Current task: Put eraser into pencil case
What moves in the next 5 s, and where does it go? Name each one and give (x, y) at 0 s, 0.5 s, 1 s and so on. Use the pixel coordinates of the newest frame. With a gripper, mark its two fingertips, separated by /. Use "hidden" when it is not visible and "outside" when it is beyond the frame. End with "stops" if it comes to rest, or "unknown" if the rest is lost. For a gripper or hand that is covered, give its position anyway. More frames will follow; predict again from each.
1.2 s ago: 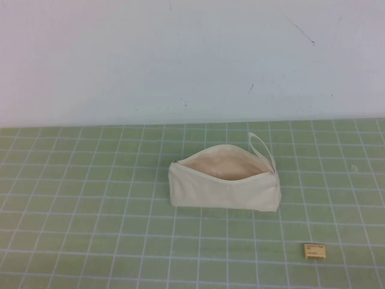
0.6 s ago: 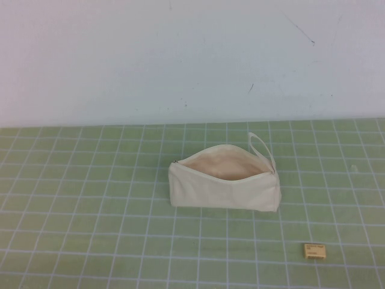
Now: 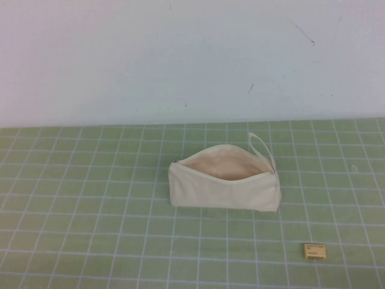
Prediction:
robot's right gripper: outside outside outside outside (313, 241)/(329, 239) (295, 253)/(326, 253) (299, 215)/(319, 214) (248, 142)/(265, 140) (227, 150)/(246, 148) (245, 123)/(250, 123) (348, 142)/(348, 142)

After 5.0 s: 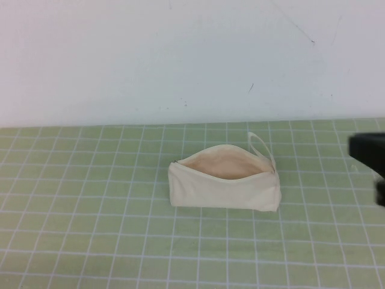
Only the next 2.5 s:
robot's right gripper: (348, 142)/(348, 142) outside outside outside outside outside

